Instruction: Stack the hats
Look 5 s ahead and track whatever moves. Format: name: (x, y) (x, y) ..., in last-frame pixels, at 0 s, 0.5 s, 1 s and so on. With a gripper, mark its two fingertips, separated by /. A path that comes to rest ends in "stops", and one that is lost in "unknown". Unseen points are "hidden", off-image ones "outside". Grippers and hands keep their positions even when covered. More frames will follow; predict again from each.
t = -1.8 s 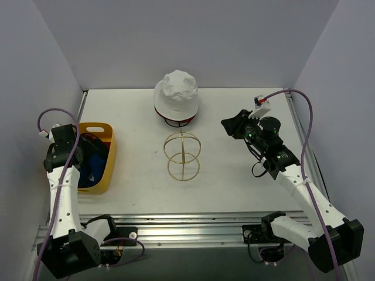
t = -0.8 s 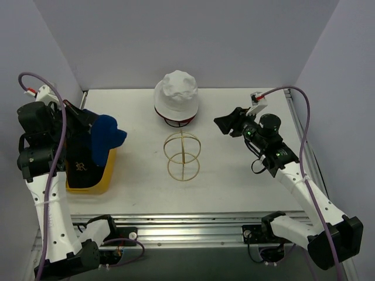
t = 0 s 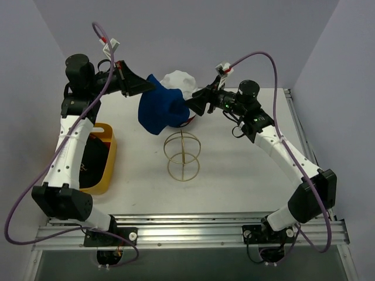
blue bucket hat: (162, 107) (167, 105) (172, 102) (183, 85) (186, 85) (179, 83) (177, 86) (177, 87) (177, 89) (176, 89) (178, 92)
robot's left gripper: (155, 85)/(155, 85) (164, 84)/(164, 84) (164, 85)/(164, 85) (166, 73)/(166, 73) (171, 73)/(171, 73) (156, 72)/(156, 72) (154, 76)/(154, 76) (158, 85)/(158, 85) (159, 88)/(159, 88) (159, 89)/(159, 89) (160, 94)/(160, 94)
robot's right gripper: (184, 102)/(192, 95) (179, 106)/(186, 98) (186, 96)/(187, 95) (196, 71)/(197, 71) (198, 73)/(199, 72) (192, 69)/(199, 66) (207, 75)/(215, 76) (207, 88)/(210, 91) (200, 91)/(203, 94) (199, 95)/(203, 99) (200, 99)/(202, 101)

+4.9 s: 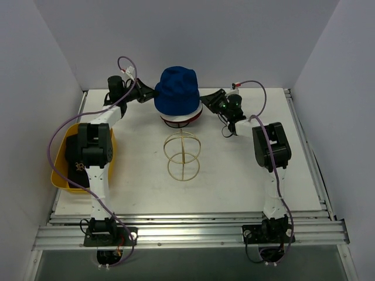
robot's left gripper: (160, 93)/(160, 93) (162, 98)/(162, 98) (162, 100)/(162, 100) (162, 100)/(162, 100) (162, 100)/(162, 100) (163, 100)/(163, 100) (163, 102)/(163, 102) (164, 104)/(164, 104) (163, 104)/(163, 104) (162, 106)/(162, 106) (155, 106)/(160, 103)
robot's right gripper: (200, 98)/(202, 101) (199, 104)/(201, 106) (202, 104)/(204, 106) (206, 97)/(209, 100) (200, 96)/(202, 99) (199, 95)/(201, 98) (201, 96)/(201, 96) (201, 100)/(201, 101) (200, 101)/(201, 102) (202, 109)/(202, 109) (205, 116)/(206, 117)

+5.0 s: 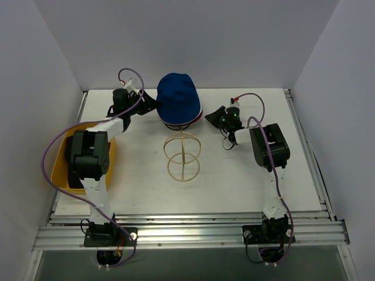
black baseball cap: (86, 160) (86, 160) (86, 160) (86, 160) (86, 160) (86, 160) (86, 159) (86, 156) (86, 156) (86, 155) (87, 151)
robot's left gripper: (155, 106)/(160, 103) (150, 103)/(156, 100) (149, 109)/(155, 106) (148, 105)/(154, 103) (114, 110)/(125, 105) (85, 157)/(96, 144) (82, 162)/(92, 149) (87, 152)/(87, 152) (83, 154)/(97, 140) (86, 153)/(93, 146) (86, 150)/(86, 150)
robot's right gripper: (206, 116)/(207, 116) (206, 92)/(207, 93) (195, 105)/(196, 106) (198, 108)/(199, 109) (220, 112)/(221, 112) (219, 126)/(221, 126) (220, 128)/(221, 129) stops

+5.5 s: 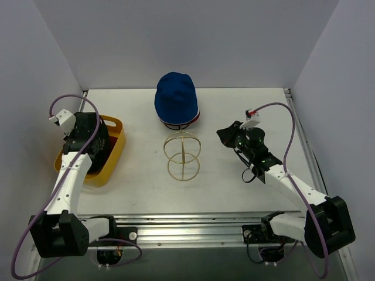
black baseball cap: (89, 145) (94, 119) (132, 117) (169, 133) (181, 146) (185, 153) stops
robot's left gripper: (82, 143)/(82, 143) (79, 122)/(79, 122) (126, 127)/(126, 127) (158, 139)/(158, 139) (166, 146)/(171, 147) (168, 145)/(176, 147) (165, 148)/(176, 149) (163, 147)/(175, 148) (163, 146)/(175, 148) (166, 138)/(178, 141) (176, 135)/(189, 138)
robot's right gripper: (217, 131)/(219, 131) (216, 130)/(218, 130) (217, 128)/(219, 129) (220, 135)/(222, 136) (220, 138)/(223, 138) (215, 141)/(219, 141) (211, 147)/(216, 148) (211, 134)/(217, 134) (207, 137)/(212, 137) (207, 142)/(211, 142) (205, 141)/(210, 142)

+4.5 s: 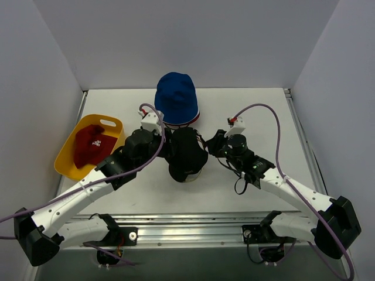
red baseball cap: (95, 147) (95, 147) (95, 147) (95, 147) (95, 147) (95, 147) (95, 147) (95, 147) (95, 146) (91, 139) (86, 130)
robot's left gripper: (165, 139)/(178, 141) (176, 135)/(188, 138) (183, 134)/(195, 139) (165, 118)/(181, 122) (134, 129)/(149, 127) (124, 127)/(140, 122) (92, 131)/(106, 121) (80, 142)/(94, 134) (78, 138)/(91, 131) (82, 137)/(82, 137) (70, 120)/(70, 120)
robot's right gripper: (207, 142)/(211, 142) (205, 141)/(210, 142) (205, 143)/(208, 143) (209, 149)/(210, 150) (208, 153)/(211, 154) (208, 153)/(215, 154) (208, 146)/(216, 147) (219, 141)/(229, 142) (230, 143)/(239, 144) (227, 145)/(237, 145) (226, 145)/(236, 145)

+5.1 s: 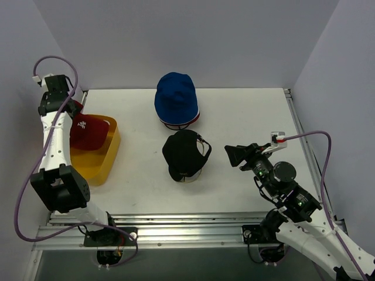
red baseball cap: (85, 128) (119, 109) (175, 156) (180, 168) (180, 171) (183, 168) (183, 167) (184, 167) (188, 147) (183, 142) (181, 146)
robot's left gripper: (68, 115)/(68, 115) (111, 91)/(111, 91) (164, 142)/(164, 142) (165, 151)/(165, 151) (167, 154)/(167, 154) (171, 152)/(171, 152) (172, 151)/(172, 151) (174, 151)/(174, 151) (174, 139)/(174, 141) (164, 136)/(166, 143) (157, 131)/(162, 142)
robot's right gripper: (226, 145)/(236, 145) (222, 142)/(234, 138) (212, 145)/(221, 136) (209, 153)/(216, 147) (211, 145)/(215, 143) (200, 147)/(205, 146) (200, 156)/(204, 155) (198, 156)/(200, 155) (202, 130)/(203, 129) (188, 123)/(190, 123) (186, 127)/(187, 127)

